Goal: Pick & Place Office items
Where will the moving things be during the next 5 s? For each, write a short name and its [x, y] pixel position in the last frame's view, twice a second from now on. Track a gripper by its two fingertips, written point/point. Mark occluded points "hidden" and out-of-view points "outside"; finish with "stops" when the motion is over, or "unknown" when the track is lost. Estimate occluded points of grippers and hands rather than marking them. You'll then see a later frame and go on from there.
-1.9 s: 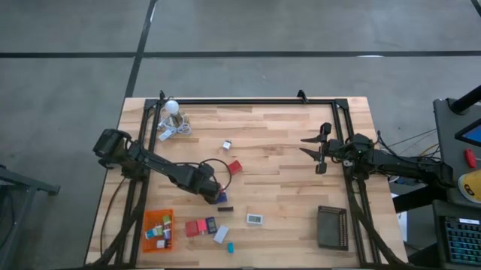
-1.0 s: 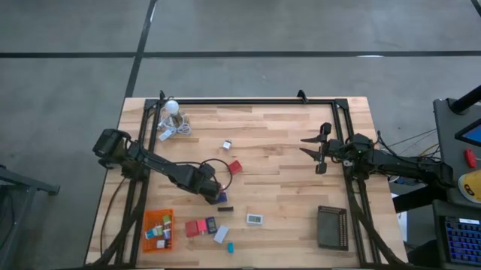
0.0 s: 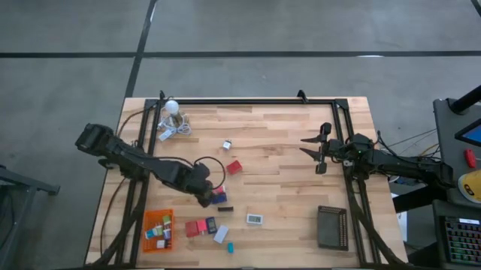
robot's left gripper: [200, 185]/[205, 190] [187, 193]/[192, 198] [170, 210]/[174, 215] [155, 221]/[161, 225] [156, 221]/[161, 226] [158, 220]/[164, 226] [160, 221]/[164, 226] [158, 220]/[165, 228] [157, 221]/[164, 229] [157, 216]/[165, 224] [177, 199]/[183, 208]

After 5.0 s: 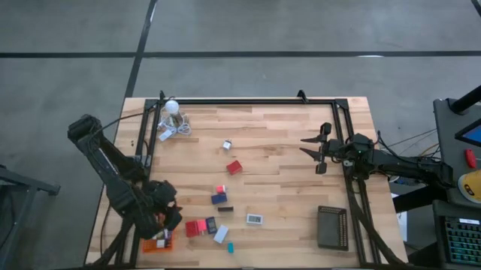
pink and white stamp: [221, 189] [221, 189] [221, 189] [221, 189] hidden hidden hidden hidden hidden [215, 185] [210, 188]
robot's left gripper: [177, 199]/[183, 208] [195, 189]/[199, 200] [209, 185]/[212, 196] [217, 186]/[219, 197] [219, 184]/[221, 195] [219, 184]/[221, 195] [220, 184]/[222, 194] [220, 186]/[222, 193] [220, 187]/[221, 192] [216, 183]/[218, 189] [208, 183]/[210, 189]

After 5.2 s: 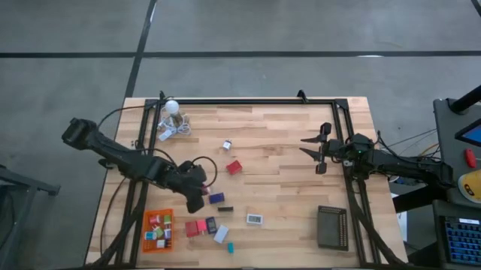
pink and white stamp: [206, 191] [188, 204] hidden hidden hidden hidden hidden [159, 224] hidden hidden hidden
robot's left gripper: [205, 187]/[206, 193] [186, 203]/[188, 208] [163, 217]/[167, 222] [157, 222]/[161, 226] [160, 222]/[164, 226] [160, 222]/[164, 227] [159, 221]/[165, 229] [155, 226]/[161, 234] [164, 216]/[169, 224] [174, 209]/[180, 217] [183, 213]/[187, 222]

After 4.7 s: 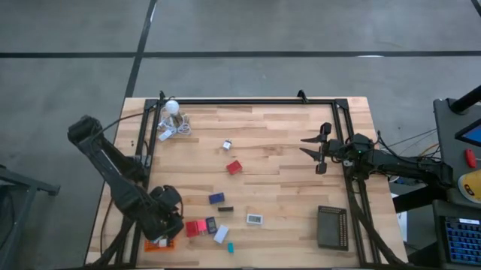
robot's left gripper: [179, 209]/[184, 218] [182, 215]/[188, 222] [180, 219]/[189, 220] [185, 226]/[194, 226] [185, 234]/[195, 233] stops

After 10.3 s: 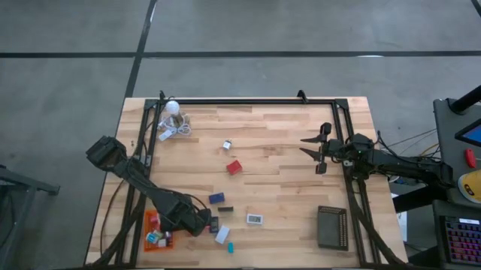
robot's left gripper: [184, 228]/[199, 226] [184, 228]/[199, 226] [186, 227]/[197, 226] [187, 226]/[198, 225] [181, 221]/[193, 220] [165, 227]/[178, 225] [158, 226]/[171, 225] stops

